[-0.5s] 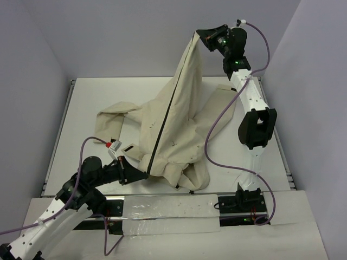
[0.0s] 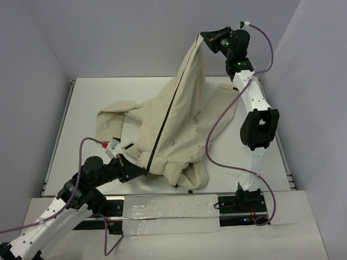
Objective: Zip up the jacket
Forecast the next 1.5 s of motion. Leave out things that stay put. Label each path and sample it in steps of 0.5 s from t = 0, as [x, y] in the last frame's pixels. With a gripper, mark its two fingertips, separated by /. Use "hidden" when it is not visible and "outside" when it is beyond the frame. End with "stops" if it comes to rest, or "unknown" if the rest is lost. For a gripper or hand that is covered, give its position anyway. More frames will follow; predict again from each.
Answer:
beige zippered jacket: [173, 126] [179, 121] [185, 118] [185, 122]
robot's left gripper: [147, 171]/[147, 171] [144, 134]/[144, 134] [133, 129]/[136, 128] [110, 100]/[128, 93]
robot's right gripper: [202, 34]/[202, 34] [220, 34]/[220, 34] [234, 43]/[235, 46] [235, 47]/[250, 60]

